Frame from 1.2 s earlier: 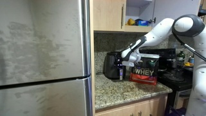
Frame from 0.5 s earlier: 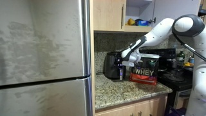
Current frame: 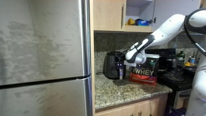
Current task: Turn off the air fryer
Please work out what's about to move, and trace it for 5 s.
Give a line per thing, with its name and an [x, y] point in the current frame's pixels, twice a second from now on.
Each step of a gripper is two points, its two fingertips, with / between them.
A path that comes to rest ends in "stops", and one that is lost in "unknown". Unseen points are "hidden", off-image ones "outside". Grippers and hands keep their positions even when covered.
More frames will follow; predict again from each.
gripper: [122, 64]/[115, 63] [123, 64]/[116, 62] [117, 63]/[111, 61] [120, 64]/[113, 63] [120, 67]/[113, 65] [119, 66]/[113, 64] [119, 65]/[113, 63] stops

